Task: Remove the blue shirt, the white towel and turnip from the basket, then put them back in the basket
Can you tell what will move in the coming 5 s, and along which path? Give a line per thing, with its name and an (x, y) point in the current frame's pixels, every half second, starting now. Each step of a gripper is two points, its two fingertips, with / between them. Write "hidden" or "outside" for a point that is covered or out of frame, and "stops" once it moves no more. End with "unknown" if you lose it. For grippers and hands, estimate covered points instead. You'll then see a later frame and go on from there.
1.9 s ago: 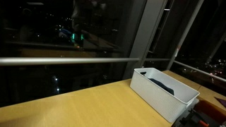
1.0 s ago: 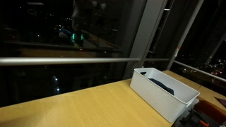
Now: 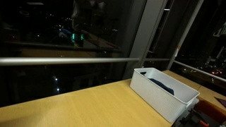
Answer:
dark blue shirt: (161, 88) (161, 88) (161, 88) (161, 88) (162, 88) (164, 87) (167, 81) (171, 70) (176, 56) (178, 45) (163, 51)
gripper: (219, 67)/(213, 66) (186, 67)/(181, 68) (170, 77)/(165, 79) (165, 85)/(160, 88) (164, 89)/(161, 91) (171, 89)/(171, 89) (180, 74)/(180, 74) (186, 48)/(186, 48) (198, 11)/(198, 11) outside outside

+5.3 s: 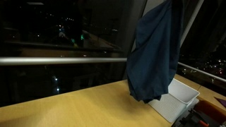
dark blue shirt: (155, 55) (134, 111) (132, 114) stops
white towel: hidden hidden hidden hidden hidden hidden hidden hidden (166, 82) (172, 62) (174, 43)
gripper: (175, 6)/(175, 6) (176, 14)/(176, 15) (176, 36)/(175, 38) (172, 63)/(171, 66) (167, 80)/(165, 84) (161, 91)/(159, 95) (159, 94)/(158, 97) (160, 92)/(159, 93) (166, 78)/(166, 79) (176, 56)/(176, 56) (180, 30)/(181, 30)

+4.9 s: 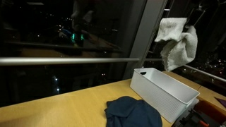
white towel: (177, 42) (155, 46) (143, 62) (125, 108) (124, 111) (124, 111) (124, 111) (124, 111) (125, 110) (128, 107) (141, 93)
plush turnip with green leaves: hidden (143, 33) (133, 48) (111, 97) (110, 101) (110, 101) (110, 101) (110, 101) (110, 100) (111, 100) (113, 101)
gripper: (181, 33)/(182, 33) (160, 35)/(161, 36) (147, 48)/(149, 50) (147, 45)/(152, 49) (146, 53)/(150, 58) (136, 76)/(137, 86) (134, 90)/(133, 99) (128, 96)/(127, 103) (128, 96)/(128, 98) (137, 88)/(137, 89) (151, 64)/(151, 65)

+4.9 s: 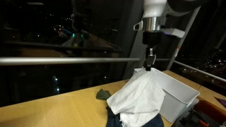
white towel: (138, 98) (160, 60) (198, 44) (199, 51) (193, 56) (195, 58) hidden hidden hidden hidden hidden
gripper: (148, 69)/(148, 69) (175, 30)/(175, 30) (210, 13)/(210, 13) (208, 25)/(208, 25) (207, 31)/(207, 32) (203, 37)/(204, 37) (203, 42)/(205, 43) (195, 44)/(201, 47) (171, 55)/(178, 62) (145, 68)/(150, 77) (126, 73)/(127, 81)

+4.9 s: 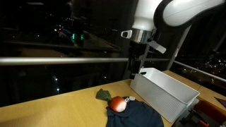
dark blue shirt: (133, 115) (133, 115) (133, 115) (133, 115) (132, 114) (135, 103) (138, 88) (142, 73) (169, 54) (205, 47) (213, 45)
plush turnip with green leaves: (113, 101) (113, 101) (113, 101) (114, 99) (115, 96) (128, 76) (145, 51) (162, 26) (195, 2) hidden hidden
gripper: (130, 70)/(132, 78) (120, 86)/(118, 94) (117, 95)/(112, 104) (118, 104)/(113, 112) (117, 103)/(116, 105) (124, 84)/(123, 84) (138, 59)/(137, 59) (161, 31)/(160, 31) (199, 5)/(198, 5) outside outside

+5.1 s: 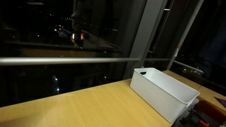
dark blue shirt: (215, 44) (203, 48) (210, 48) (197, 47) (193, 48) (186, 51) (180, 56) (173, 60) (165, 72) (163, 94) (163, 94)
plush turnip with green leaves: hidden hidden hidden hidden (210, 0) (204, 0) (199, 8) (192, 14) (188, 20) (164, 88) (164, 88)
gripper: outside outside outside outside outside (208, 2)/(208, 3) (198, 13)/(198, 13) (192, 19)/(191, 19) (189, 22)/(188, 22) (189, 21)/(187, 20) (188, 21)/(186, 20)

